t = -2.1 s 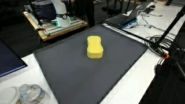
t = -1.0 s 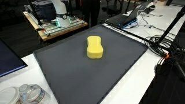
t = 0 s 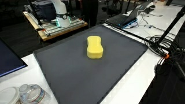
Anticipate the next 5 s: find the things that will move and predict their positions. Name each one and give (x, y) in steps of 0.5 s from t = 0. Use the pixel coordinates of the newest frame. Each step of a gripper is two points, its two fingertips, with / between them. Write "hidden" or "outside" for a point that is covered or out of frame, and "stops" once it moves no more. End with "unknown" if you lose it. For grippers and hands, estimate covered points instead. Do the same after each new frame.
gripper: (105, 4)/(111, 8) (108, 8)/(115, 13) (111, 12)/(119, 18) (112, 17)/(122, 23) (108, 23)/(118, 27) (102, 31)/(113, 31) (99, 32)/(110, 31) (100, 36)/(110, 34) (93, 46)/(102, 41) (86, 52)/(96, 44) (80, 56)/(90, 47)

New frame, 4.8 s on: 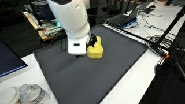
gripper: (82, 56)/(92, 47) (76, 52)/(86, 44) (74, 39)/(85, 32) (68, 35)/(78, 30) (68, 26)/(77, 21) (76, 13)/(86, 8) (78, 11)/(88, 6) (84, 11)/(94, 7) (89, 23)/(99, 20) (88, 38)/(98, 35) (86, 45)/(96, 43)

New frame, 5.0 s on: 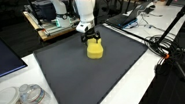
yellow sponge: (95, 47) (95, 47) (96, 46) (94, 37) (94, 12) hidden hidden hidden hidden hidden (97, 9)
gripper: (86, 45)/(96, 43) (89, 46)/(96, 45) (92, 46)/(95, 45) (92, 37)/(93, 37) (90, 10)/(91, 10) outside outside outside outside outside outside

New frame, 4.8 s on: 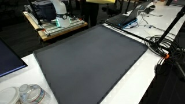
yellow sponge: (99, 0) (95, 24) (92, 44) stops
gripper: outside outside outside outside (91, 1)/(102, 0) (92, 11)/(100, 12) (90, 13)/(98, 15) (93, 13)/(100, 15) (101, 13)/(106, 17) (107, 16)/(111, 21) (108, 24)/(113, 28)

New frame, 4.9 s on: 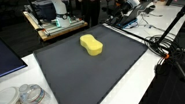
gripper: (109, 22)/(113, 26) (105, 27)/(112, 30) (103, 33)/(111, 32) (102, 32)/(111, 31) (95, 42)/(105, 39) (89, 47)/(100, 42) (85, 46)/(95, 40) (78, 45)/(88, 37) (70, 44)/(80, 36) (66, 43)/(75, 35) (62, 37)/(70, 30)

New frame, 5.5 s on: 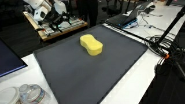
yellow sponge: (91, 45) (91, 45) (91, 45) (91, 45) (91, 45) (91, 45) (91, 45) (92, 45) (92, 44) (89, 37) (88, 29)
gripper: (62, 32)/(71, 25) (64, 30)/(73, 24) (64, 25)/(74, 21) (73, 19)/(83, 13) (82, 26)/(89, 20) (81, 37)/(87, 32) (81, 43)/(87, 37) (83, 44)/(87, 39) (84, 41)/(86, 39) (81, 34)/(81, 33) (79, 20)/(80, 19)

